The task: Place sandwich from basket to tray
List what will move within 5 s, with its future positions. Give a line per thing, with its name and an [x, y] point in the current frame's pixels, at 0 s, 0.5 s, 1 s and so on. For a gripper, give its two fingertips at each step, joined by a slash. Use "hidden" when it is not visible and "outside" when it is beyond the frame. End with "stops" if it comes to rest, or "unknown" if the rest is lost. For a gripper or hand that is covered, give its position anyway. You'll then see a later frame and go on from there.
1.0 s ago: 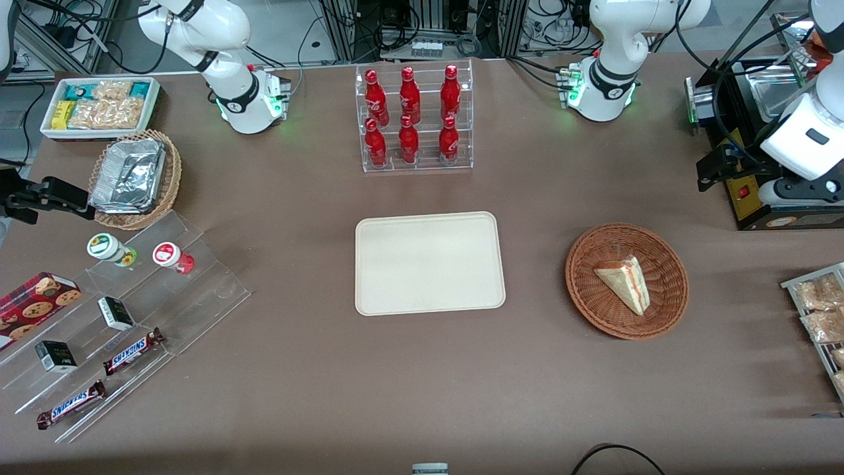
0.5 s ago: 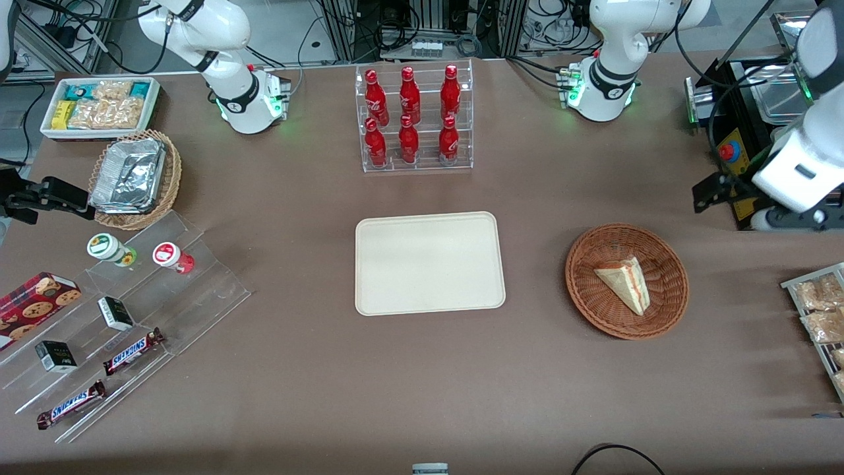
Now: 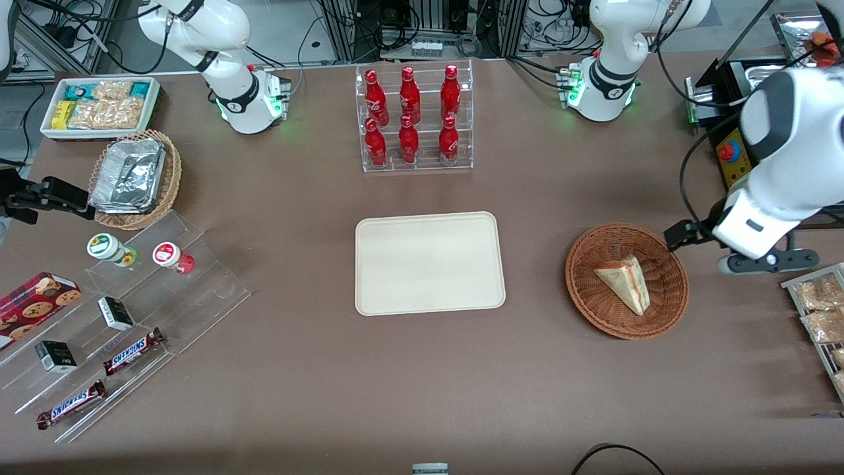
triangular sandwich: [625, 284] [625, 284] [625, 284] [625, 284] [625, 284] [636, 278] [625, 271] [551, 266] [474, 269] [430, 270] [427, 267]
gripper: [670, 248]/[717, 244] [643, 265]/[679, 251] [623, 277]/[654, 260] [615, 280]/[644, 264] [617, 276]/[636, 265] [631, 265]/[640, 261] [636, 253]/[643, 251] [547, 243]/[554, 242] [472, 248]/[479, 248] [426, 253]/[433, 253] [424, 249]/[430, 250]

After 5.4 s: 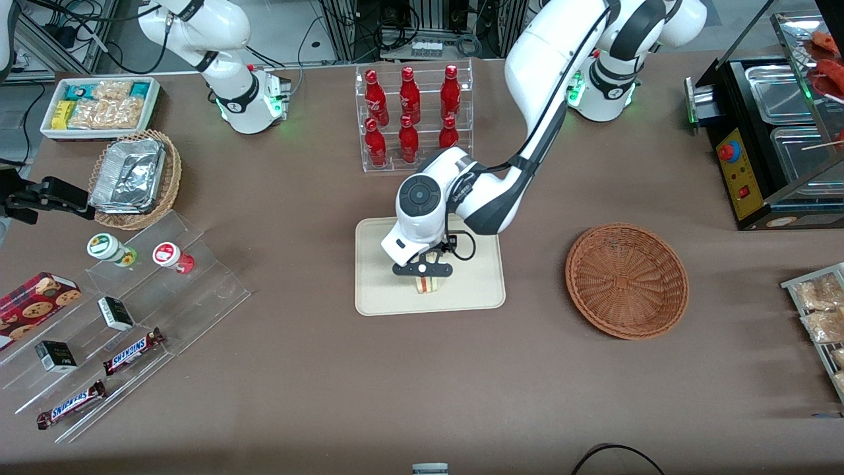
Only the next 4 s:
gripper: [413, 252]/[439, 253] [433, 254]/[474, 248] [519, 232]/[566, 221] [599, 216]/[650, 207] [664, 198]/[717, 192] [694, 185]/[747, 181] [705, 181]/[758, 178] [704, 175]/[758, 173] unknown

